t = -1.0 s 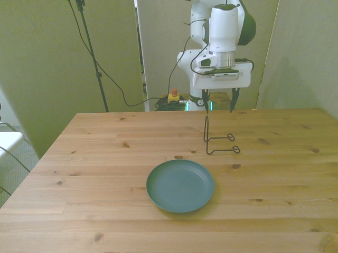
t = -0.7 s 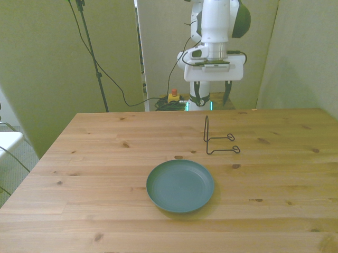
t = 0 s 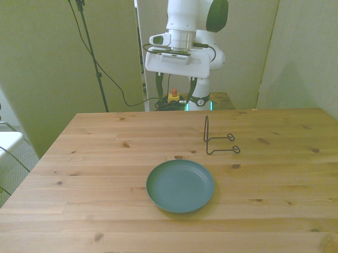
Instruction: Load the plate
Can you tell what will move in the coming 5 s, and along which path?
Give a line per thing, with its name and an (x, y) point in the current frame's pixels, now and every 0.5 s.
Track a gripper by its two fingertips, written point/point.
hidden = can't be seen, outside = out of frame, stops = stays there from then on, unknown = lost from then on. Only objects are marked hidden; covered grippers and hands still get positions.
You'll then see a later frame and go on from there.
robot gripper: (161, 102)/(187, 104) (144, 113)/(171, 118) (136, 128)/(162, 135) (130, 149)/(156, 154) (133, 165)/(158, 167) (139, 178)/(163, 177) (147, 185)/(171, 183) (148, 186)/(172, 184) (148, 186)/(172, 184) (147, 185)/(166, 184) (150, 184)/(160, 184)

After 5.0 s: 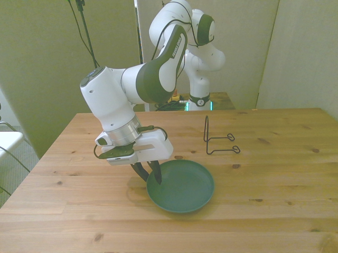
teal plate: (181, 186) (183, 187) (185, 174) (229, 124) (255, 93) (250, 96) (237, 109) (226, 120) (226, 122) (230, 120) (230, 118)
robot gripper: (150, 184)/(160, 184) (153, 184)/(158, 184) (154, 167)/(157, 167) (191, 118)/(194, 118) (221, 83)/(223, 83) (224, 81)/(226, 80) (218, 89)/(219, 89) (212, 97)/(214, 98) (212, 99)/(214, 101) (219, 94)/(220, 96) (220, 92)/(221, 93)

